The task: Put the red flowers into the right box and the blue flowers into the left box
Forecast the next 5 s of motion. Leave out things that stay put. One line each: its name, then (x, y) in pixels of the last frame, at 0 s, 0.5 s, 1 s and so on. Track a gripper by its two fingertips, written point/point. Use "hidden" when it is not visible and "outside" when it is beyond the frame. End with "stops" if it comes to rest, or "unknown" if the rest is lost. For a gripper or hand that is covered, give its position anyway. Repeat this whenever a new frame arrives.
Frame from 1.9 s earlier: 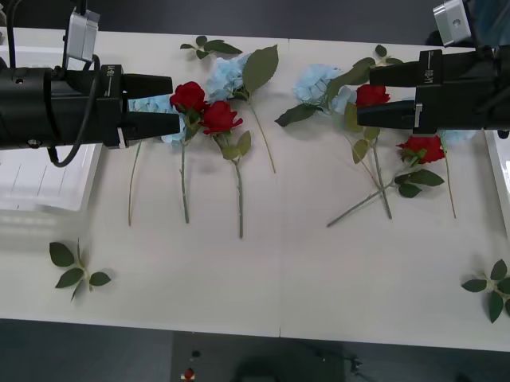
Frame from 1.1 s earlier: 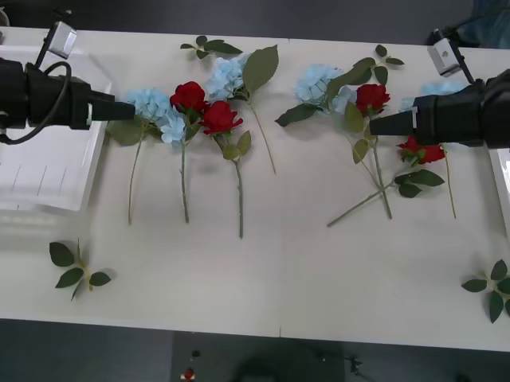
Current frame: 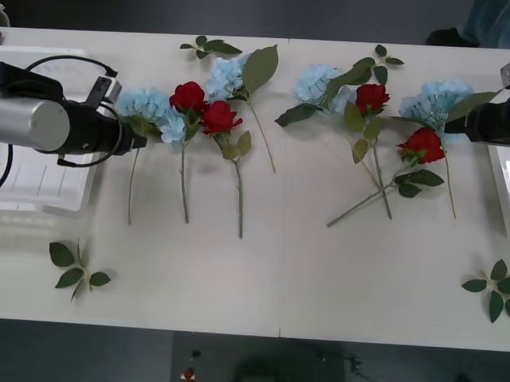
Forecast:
blue hydrangea: (148, 134) (153, 132) (157, 129) (162, 127) (62, 79) (10, 85) (22, 138) stops
blue hydrangea: (442, 125) (441, 126) (439, 127) (437, 127) (440, 129) (447, 115) (453, 81) (426, 56) (359, 48) (284, 52) (254, 54)
red rose: (186, 133) (190, 132) (193, 131) (196, 131) (178, 134) (166, 137) stops
robot's left gripper: (143, 141)/(107, 130) (162, 148)/(126, 133) (164, 167)/(137, 157) (151, 144)/(151, 144) (52, 82)/(52, 82) outside (60, 113)/(21, 100) (167, 125)/(131, 121) (140, 124)/(112, 112) (183, 168)/(180, 141) (234, 185)/(235, 154)
robot's right gripper: (450, 128)/(492, 134) (434, 136)/(472, 145) (433, 131)/(471, 142) (424, 140)/(453, 147) (439, 142)/(439, 142) (437, 135)/(437, 135) (441, 101)/(441, 102) (411, 68)/(412, 68) (332, 80)/(332, 80) (249, 83)/(249, 82) (244, 83)/(244, 83)

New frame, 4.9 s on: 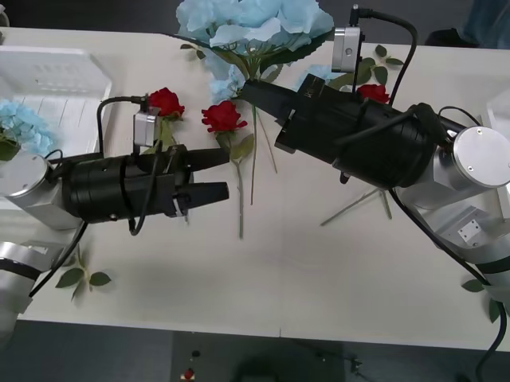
blue hydrangea: (253, 54) (254, 53) (254, 52) (248, 53) (154, 47) (56, 37) (12, 25) (5, 43) (21, 107) stops
robot's left gripper: (226, 187)/(228, 156) (272, 164)/(267, 134) (281, 159)/(279, 153) (279, 155)/(279, 154) (233, 135)/(233, 135) (58, 92)/(58, 92) (4, 105)/(4, 105) outside outside (118, 122)/(84, 119) (170, 136)/(133, 135)
robot's right gripper: (244, 83)/(244, 83) (244, 81)/(244, 81) (244, 81)/(244, 81) (243, 81)/(244, 80) (234, 85)/(255, 70) (246, 69)/(271, 59) (327, 85)/(351, 81) (393, 94)/(406, 118) (425, 90)/(435, 126) (430, 147)/(455, 179) (399, 151)/(423, 182)

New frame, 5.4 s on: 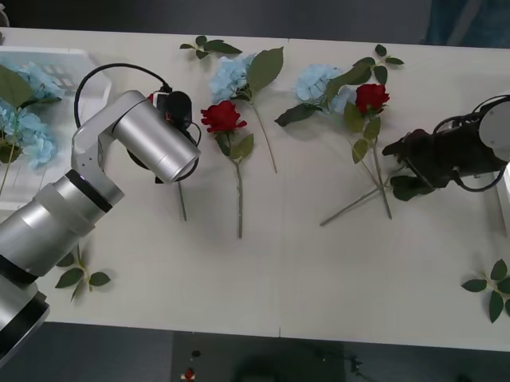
red rose: (164, 138) (164, 138) (164, 139) (164, 143) (163, 152) (155, 168) (147, 185) (143, 191) (143, 191) (145, 191) (152, 188)
red rose: (399, 174) (399, 174) (398, 174) (444, 186) (507, 201) hidden hidden hidden hidden hidden hidden
robot's left gripper: (186, 153)/(151, 152) (184, 168)/(160, 168) (184, 173)/(166, 174) (175, 176)/(175, 176) (160, 196)/(160, 196) (138, 230)/(135, 230) (152, 204)/(115, 203) (167, 170)/(129, 169) (172, 176)/(136, 175) (168, 183)/(130, 181) (164, 182)/(154, 182)
robot's right gripper: (386, 154)/(411, 182) (388, 160)/(403, 176) (396, 168)/(396, 168) (433, 136)/(433, 136) outside outside outside outside (483, 113)/outside (396, 131)/(437, 145) (363, 131)/(400, 145)

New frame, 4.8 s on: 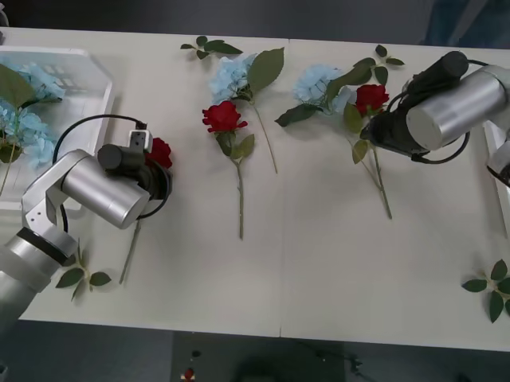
red rose: (146, 191) (160, 183) (118, 111) (156, 69) (177, 53) (203, 50) (248, 57) (256, 59) (256, 59) (256, 59) (273, 57)
robot's left gripper: (167, 181)/(142, 181) (170, 174)/(169, 174) (129, 110)/(129, 110) (170, 53)/(169, 53) (164, 19)/(164, 19) (183, 2)/(183, 2) (251, 21)/(251, 21) (262, 31)/(262, 31) (263, 33)/(263, 33) stops
robot's right gripper: (365, 135)/(404, 148) (362, 116)/(397, 133) (350, 123)/(385, 138) (359, 93)/(395, 111) (383, 113)/(410, 114) (376, 144)/(380, 115) (330, 177)/(334, 137) (278, 186)/(290, 149) (243, 176)/(261, 142) (248, 157)/(256, 142) (251, 149)/(252, 148)

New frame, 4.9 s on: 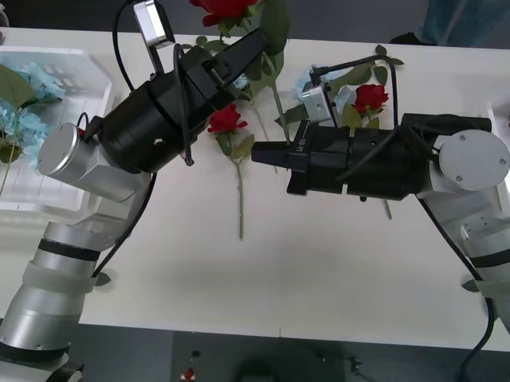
red rose: (255, 58) (343, 52) (430, 46) hidden hidden (508, 122) (508, 123) (508, 123) hidden (508, 123) (508, 123)
red rose: (230, 150) (230, 150) (230, 150) (230, 150) (230, 150) (230, 150) (230, 150) (230, 150) (230, 150) (211, 166) (199, 180)
red rose: (369, 135) (369, 135) (369, 135) (369, 135) (369, 135) (369, 135) (369, 135) (369, 135) (369, 135) (368, 135) (396, 122)
robot's left gripper: (262, 33)/(262, 35) (221, 56)/(220, 59) (153, 136)/(145, 132) (173, 140)/(151, 137) (222, 133)/(192, 138) (218, 143)/(180, 146) (238, 150)/(198, 148) (249, 191)/(214, 180) (248, 194)/(230, 188) (212, 203)/(212, 203) (174, 241)/(173, 241)
robot's right gripper: (251, 149)/(252, 148) (255, 140)/(255, 139) (406, 104)/(406, 104) outside outside outside outside (435, 126)/(475, 136) (381, 123)/(422, 128) (362, 123)/(399, 132) (355, 127)/(375, 132)

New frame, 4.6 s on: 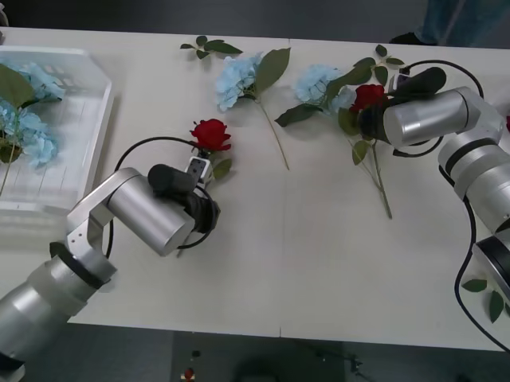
red rose: (206, 169) (197, 182) (188, 195) (185, 201) (185, 201) (190, 194) (200, 182) (189, 142) (224, 76) (253, 59) (271, 56)
red rose: (367, 135) (404, 119) (440, 103) (503, 103) hidden hidden (506, 127) (506, 127) hidden hidden hidden
robot's left gripper: (199, 212)/(199, 212) (176, 245)/(167, 242) (194, 204)/(155, 198) (202, 179)/(163, 175) (205, 191)/(165, 187) (199, 201)/(173, 197) (205, 185)/(205, 185) (190, 137)/(190, 137) (236, 64)/(236, 64) (262, 34)/(262, 34) (278, 19)/(278, 19)
robot's right gripper: (356, 123)/(392, 132) (358, 128)/(372, 131) (401, 115)/(402, 115) outside outside outside outside (490, 83)/outside (443, 136)/(451, 128) (435, 161)/(419, 136) (348, 190)/(341, 164)

